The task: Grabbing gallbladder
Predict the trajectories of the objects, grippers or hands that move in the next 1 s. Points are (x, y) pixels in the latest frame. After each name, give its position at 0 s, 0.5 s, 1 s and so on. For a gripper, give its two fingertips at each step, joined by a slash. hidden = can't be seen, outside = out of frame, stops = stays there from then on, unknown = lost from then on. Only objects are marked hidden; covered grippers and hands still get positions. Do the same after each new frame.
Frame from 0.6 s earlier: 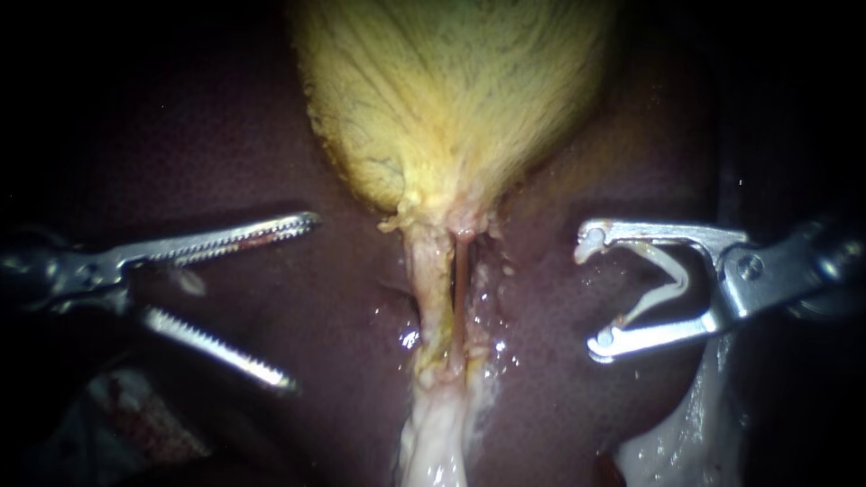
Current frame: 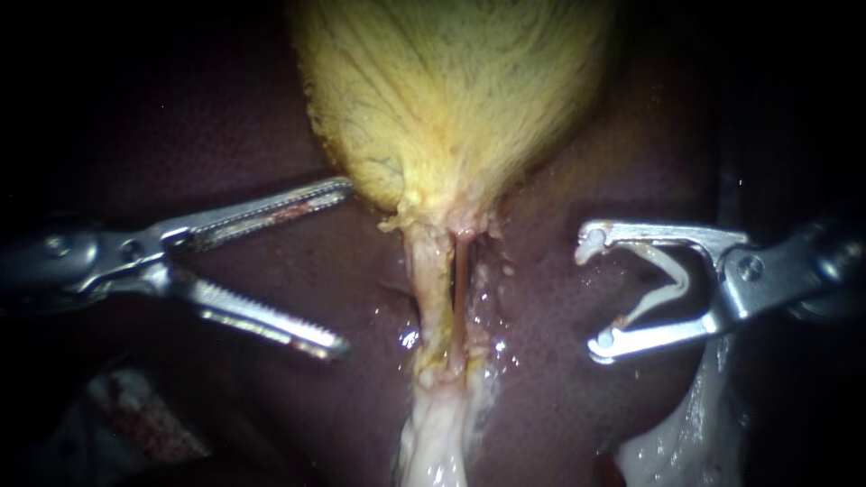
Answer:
left gripper: (349, 185)/(344, 350) (402, 174)/(416, 295) (431, 199)/(436, 230)

